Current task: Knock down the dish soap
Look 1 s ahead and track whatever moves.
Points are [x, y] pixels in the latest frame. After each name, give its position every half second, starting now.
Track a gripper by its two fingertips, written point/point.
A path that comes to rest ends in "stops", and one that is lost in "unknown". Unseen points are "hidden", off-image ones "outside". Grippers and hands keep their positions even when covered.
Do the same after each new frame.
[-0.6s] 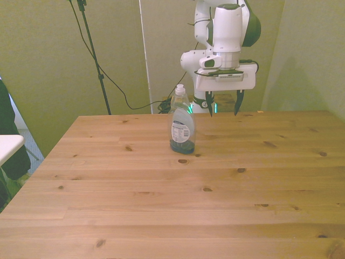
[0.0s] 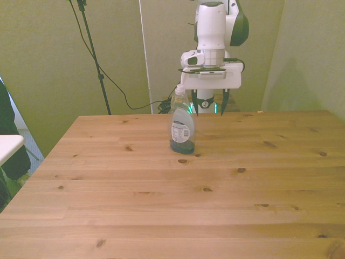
robot gripper: [198, 116]/[222, 115] [186, 114]/[201, 114] [188, 113]/[192, 113]

